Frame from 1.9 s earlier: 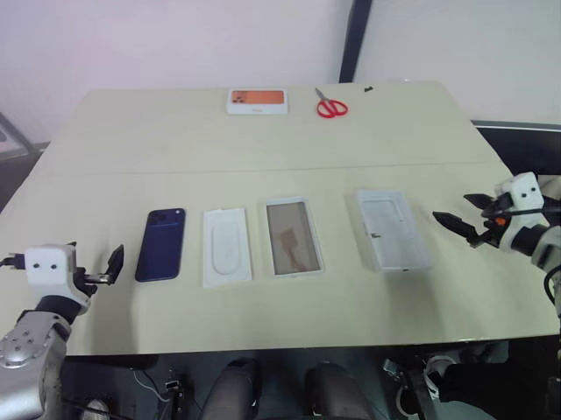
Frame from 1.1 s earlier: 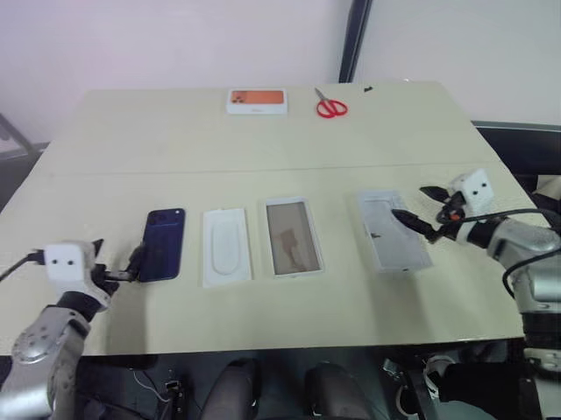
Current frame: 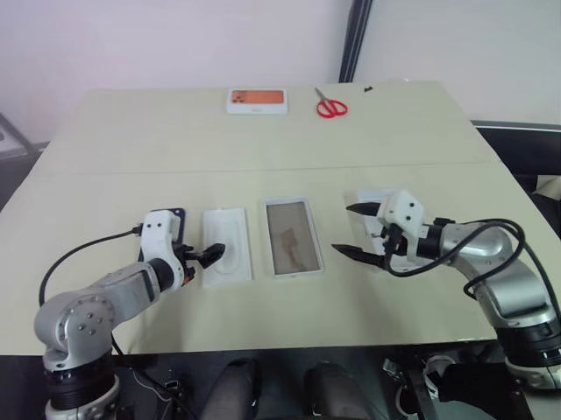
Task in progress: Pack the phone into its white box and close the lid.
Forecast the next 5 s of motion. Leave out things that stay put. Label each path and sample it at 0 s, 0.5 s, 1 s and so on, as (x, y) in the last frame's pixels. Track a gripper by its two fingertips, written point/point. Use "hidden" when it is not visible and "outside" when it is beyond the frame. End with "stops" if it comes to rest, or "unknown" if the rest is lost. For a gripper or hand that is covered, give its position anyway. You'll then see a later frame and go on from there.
white insert tray: (226, 247) (238, 246) (241, 224) (283, 231) (295, 236) (297, 236) (294, 236) (291, 235) (288, 237) (285, 245) (282, 252)
white box base with brown interior: (294, 237) (294, 237) (294, 237) (294, 237) (294, 237) (296, 237) (294, 237) (291, 236) (288, 238) (285, 246) (282, 253)
left gripper: (213, 249)/(225, 246) (224, 249)/(224, 266) (227, 223)/(224, 240) (268, 227)/(265, 239) (262, 228)/(259, 235) (212, 231)/(232, 247) (202, 234)/(227, 255) (205, 238)/(228, 261) (208, 244)/(230, 272) (210, 253)/(230, 283) (203, 255)/(224, 284)
right gripper: (345, 207)/(331, 245) (331, 225)/(319, 265) (335, 220)/(322, 259) (341, 215)/(327, 251) (340, 212)/(326, 240) (300, 216)/(296, 223) (291, 226)/(290, 233) (293, 238)/(292, 250) (295, 255)/(294, 283) (291, 272)/(290, 292) (282, 275)/(283, 304)

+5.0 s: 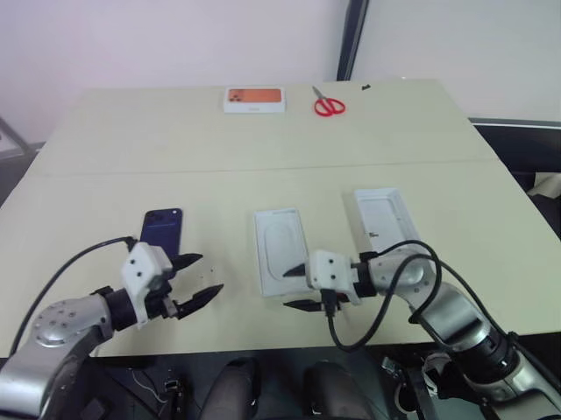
dark blue phone: (161, 244) (161, 244) (168, 243) (185, 241) (202, 239) (215, 239) (224, 238) (226, 238) (226, 239) stops
left gripper: (203, 255)/(224, 284) (152, 236)/(157, 249) (147, 228)/(143, 235) (175, 229)/(169, 237) (202, 230)/(195, 240) (213, 229)/(204, 241) (220, 229)/(211, 242) (224, 229)/(214, 244) (227, 231)/(215, 246) (231, 232)/(216, 248) (220, 229)/(211, 245)
right gripper: (282, 275)/(283, 304) (227, 240)/(226, 250) (202, 236)/(202, 240) (211, 240)/(210, 244) (219, 244)/(219, 248) (232, 243)/(232, 247) (241, 242)/(241, 245) (243, 242)/(243, 246) stops

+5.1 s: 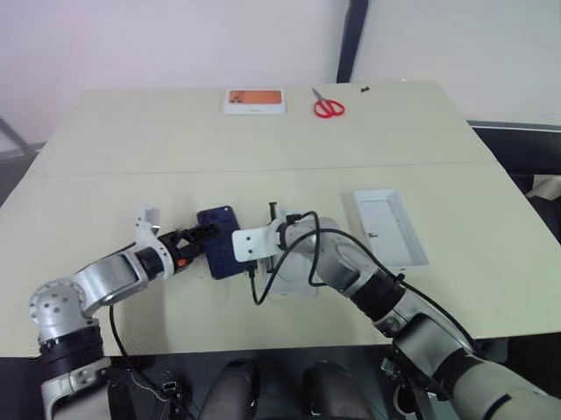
dark blue phone: (223, 242) (224, 242) (228, 241) (229, 239) (229, 238) (227, 238) (224, 238) (223, 237) (222, 236) (221, 234) (240, 232)
left gripper: (217, 228)/(209, 244) (212, 238)/(209, 246) (224, 233)/(215, 247) (225, 229)/(214, 246) (226, 228)/(215, 246) (226, 229)/(215, 243) (224, 229)/(213, 240) (221, 230)/(213, 240) (219, 231)/(214, 240) (216, 230)/(212, 239) (234, 229)/(230, 237)
right gripper: (244, 245)/(244, 249) (245, 244)/(245, 248) (248, 243)/(248, 247) (249, 243)/(249, 246) (249, 242)/(249, 246) (248, 243)/(248, 247) (245, 244)/(245, 248) (244, 245)/(244, 249) (243, 246)/(243, 249) (245, 243)/(245, 247) (272, 238)/(272, 241)

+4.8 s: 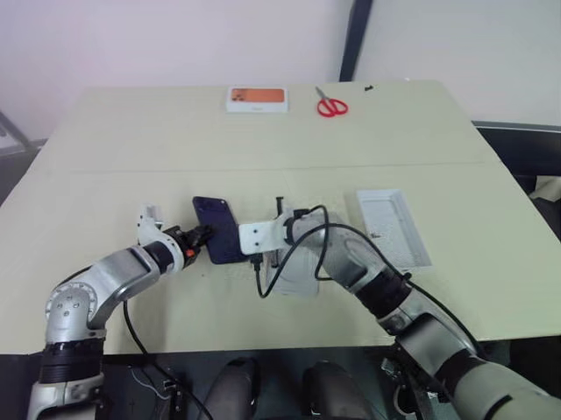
dark blue phone: (219, 230) (271, 234) (296, 244) (298, 252) (300, 253) (306, 254) (302, 253) (301, 252) (296, 252) (292, 252) (307, 255)
white insert tray: (293, 252) (295, 252) (296, 253) (297, 253) (300, 253) (306, 254) (302, 253) (301, 252) (296, 252) (292, 252) (307, 255)
white box base with brown interior: (293, 253) (295, 253) (296, 253) (297, 254) (300, 254) (305, 255) (302, 254) (300, 253) (296, 253) (293, 253) (307, 256)
left gripper: (212, 228)/(209, 236) (266, 231)/(261, 239) (295, 237)/(286, 245) (279, 228)/(272, 235) (274, 231)/(271, 236) (292, 249)/(290, 254) (296, 254)/(295, 257) (274, 243)/(273, 245) (268, 249)/(267, 252) (261, 255)/(260, 258) (277, 258)/(276, 261)
right gripper: (249, 239)/(249, 242) (308, 236)/(308, 239) (335, 235)/(335, 237) (337, 236)/(337, 238) (335, 240)/(335, 243) (332, 246)/(332, 250) (333, 249)/(333, 252) (333, 248)/(333, 251) (325, 251)/(325, 254) (317, 255)/(317, 257) (334, 258)/(334, 261)

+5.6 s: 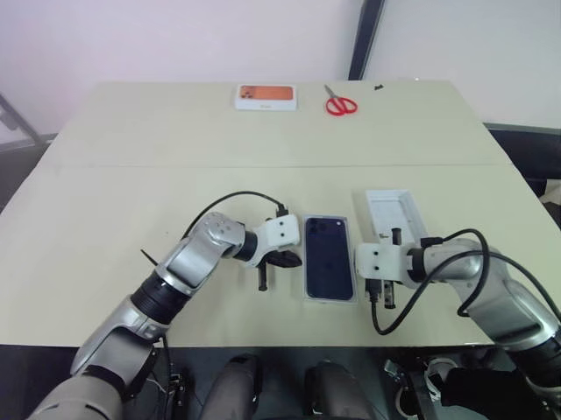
white box lid with blue phone picture: (393, 230) (393, 230) (396, 230) (399, 228) (365, 171) (267, 233) (288, 247) (306, 255) (309, 255) (314, 255) (314, 255)
left gripper: (302, 262)/(302, 264) (305, 257)/(304, 260) (274, 245)/(273, 248) (257, 257)/(256, 260) (243, 236)/(242, 239) (232, 212)/(231, 214) (275, 232)/(274, 235) (300, 245)/(299, 248) (268, 244)/(267, 246) (297, 255)/(296, 258) (288, 252)/(287, 255)
right gripper: (356, 262)/(356, 265) (358, 259)/(358, 262) (372, 235)/(361, 244) (375, 234)/(368, 240) (352, 181)/(351, 184) (257, 234)/(267, 245) (293, 226)/(300, 239) (362, 214)/(348, 226) (349, 238)/(347, 241) (346, 250)/(345, 253) (347, 253)/(346, 257)

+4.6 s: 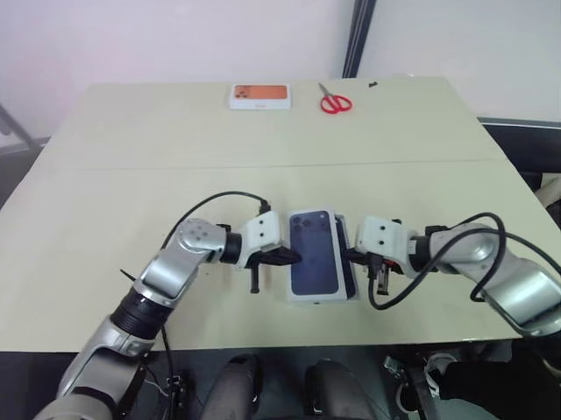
white box lid with blue phone picture: (316, 255) (314, 255) (317, 255) (323, 250) (329, 251) (332, 252) (333, 253) stops
left gripper: (302, 257)/(302, 260) (284, 251)/(283, 253) (288, 259)/(287, 262) (294, 253)/(293, 255) (300, 254)/(299, 256) (302, 254)/(302, 257) (304, 253)/(303, 255) (307, 247)/(306, 249) (316, 220)/(315, 223) (269, 208)/(268, 210) (221, 204)/(220, 207)
right gripper: (345, 252)/(345, 255) (347, 253)/(346, 257) (346, 253)/(345, 257) (350, 251)/(349, 255) (356, 251)/(355, 254) (362, 251)/(361, 254) (370, 250)/(369, 253) (367, 259)/(366, 262) (348, 283)/(347, 287) (364, 230)/(363, 233) (380, 186)/(379, 189)

